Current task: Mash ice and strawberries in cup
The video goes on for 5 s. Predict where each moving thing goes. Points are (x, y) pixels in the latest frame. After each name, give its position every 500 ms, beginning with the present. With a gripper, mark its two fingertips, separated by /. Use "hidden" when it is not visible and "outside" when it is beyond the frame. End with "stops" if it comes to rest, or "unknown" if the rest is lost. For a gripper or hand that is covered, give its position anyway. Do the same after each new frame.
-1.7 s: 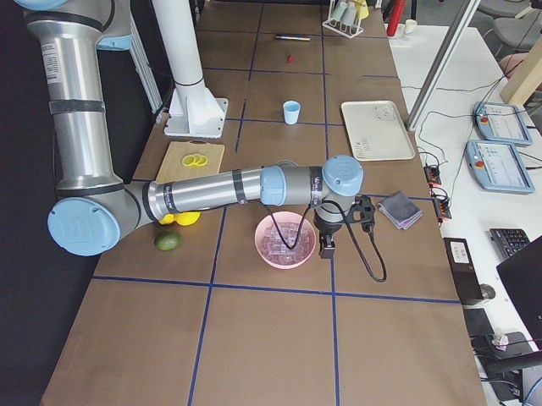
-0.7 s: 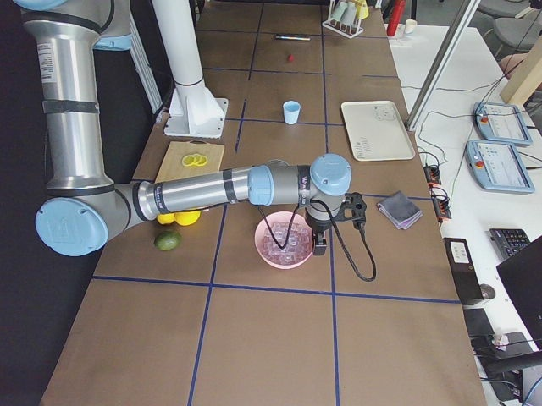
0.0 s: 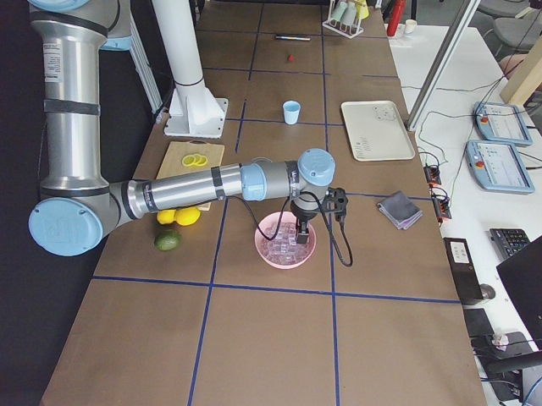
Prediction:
clear ice cube: (276, 236) (276, 236) (276, 236) (276, 236) (276, 236) (278, 228) (284, 195) (283, 162) (283, 128) (283, 96) (285, 97)
robot's right gripper: (299, 212)/(298, 239) (290, 214)/(283, 237) (284, 221)/(275, 240) (280, 225)/(272, 242) (279, 228)/(273, 241) (277, 229)/(275, 234) (282, 189)/(280, 195) (288, 134)/(286, 139) (286, 99)/(284, 103) (281, 94)/(278, 97) (283, 95)/(281, 98)

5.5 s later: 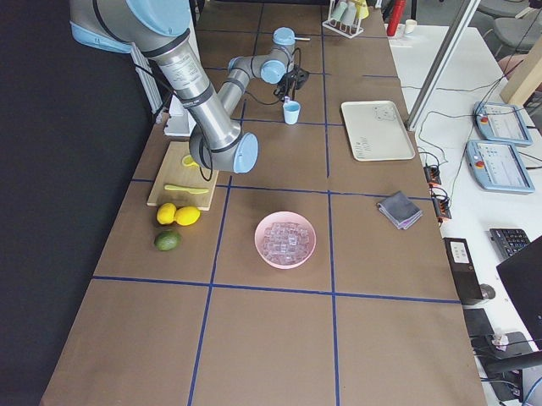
clear ice cube: (283, 250) (283, 250) (283, 250) (283, 250) (283, 250) (283, 250) (283, 250) (283, 250) (283, 250) (283, 248) (285, 202)
robot's right gripper: (285, 98)/(282, 101) (285, 99)/(282, 104) (288, 98)/(283, 104) (289, 118)/(284, 128) (278, 174)/(276, 186) (279, 205)/(278, 227) (282, 223)/(282, 246) (280, 232)/(279, 253) (280, 237)/(280, 255) (281, 245)/(281, 252) (282, 226)/(282, 231)

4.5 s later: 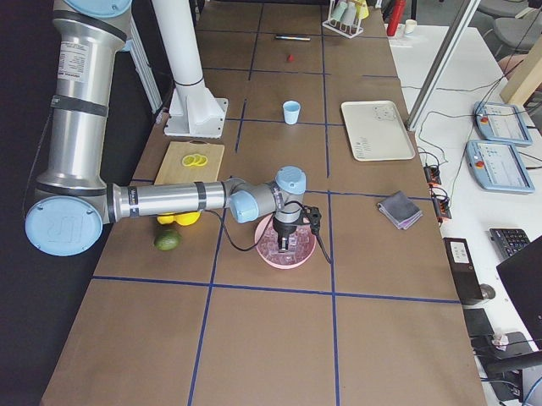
clear ice cube: (283, 250) (285, 204) (286, 157) (288, 111) (287, 104) hidden hidden hidden hidden hidden hidden
robot's right gripper: (281, 244)/(281, 252) (282, 228)/(282, 233) (280, 166)/(278, 171) (285, 107)/(282, 111) (289, 98)/(286, 102) (291, 101)/(289, 104) (293, 101)/(288, 107) (296, 96)/(287, 107) (307, 103)/(295, 119) (303, 157)/(296, 178) (294, 198)/(290, 222)

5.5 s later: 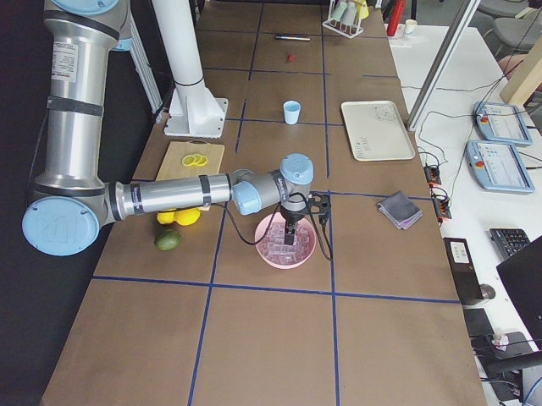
clear ice cube: (291, 244) (291, 244) (291, 244) (291, 244) (289, 214) (285, 168) (282, 124) (279, 97) (285, 97) stops
robot's right gripper: (292, 218)/(289, 242) (293, 224)/(289, 247) (292, 225)/(289, 247) (292, 232)/(290, 246) (292, 233)/(292, 239) (289, 187)/(288, 192) (282, 117)/(279, 121) (280, 94)/(278, 98) (285, 95)/(283, 98) (290, 98)/(287, 101) (291, 98)/(287, 103)

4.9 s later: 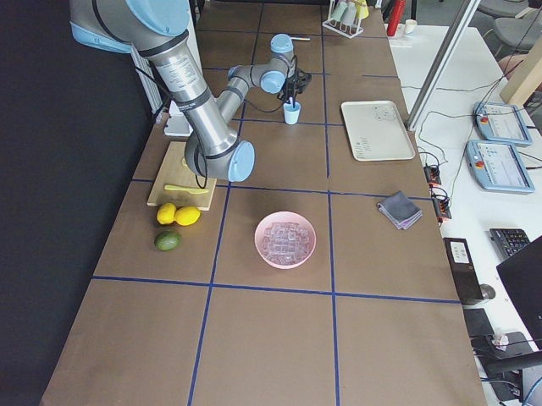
robot's left gripper: outside/(291, 4) outside/(291, 4) outside/(294, 4) (300, 9)/(296, 15) (297, 27)/(295, 33) (293, 43)/(291, 50) (294, 51)/(292, 60) (293, 53)/(291, 62) (292, 54)/(290, 63) (291, 56)/(289, 64) (289, 60)/(289, 63)
robot's right gripper: (291, 99)/(288, 103) (294, 92)/(285, 104) (303, 92)/(292, 107) (311, 114)/(301, 133) (314, 144)/(307, 166) (315, 162)/(311, 185) stops

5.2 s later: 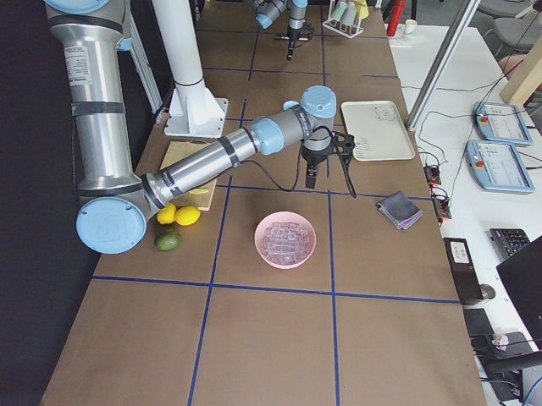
red strawberry: (290, 58) (289, 65) (289, 73) (290, 86) (290, 99) hidden hidden hidden hidden hidden hidden
robot's left gripper: (288, 59)/(288, 62) (289, 59)/(289, 61) (288, 84)/(289, 86) (290, 100)/(292, 103) (289, 102)/(290, 104) (289, 97)/(292, 103) (297, 76)/(299, 81) (304, 48)/(302, 54) (308, 25)/(304, 32) (307, 21)/(304, 29) (303, 26)/(302, 34)

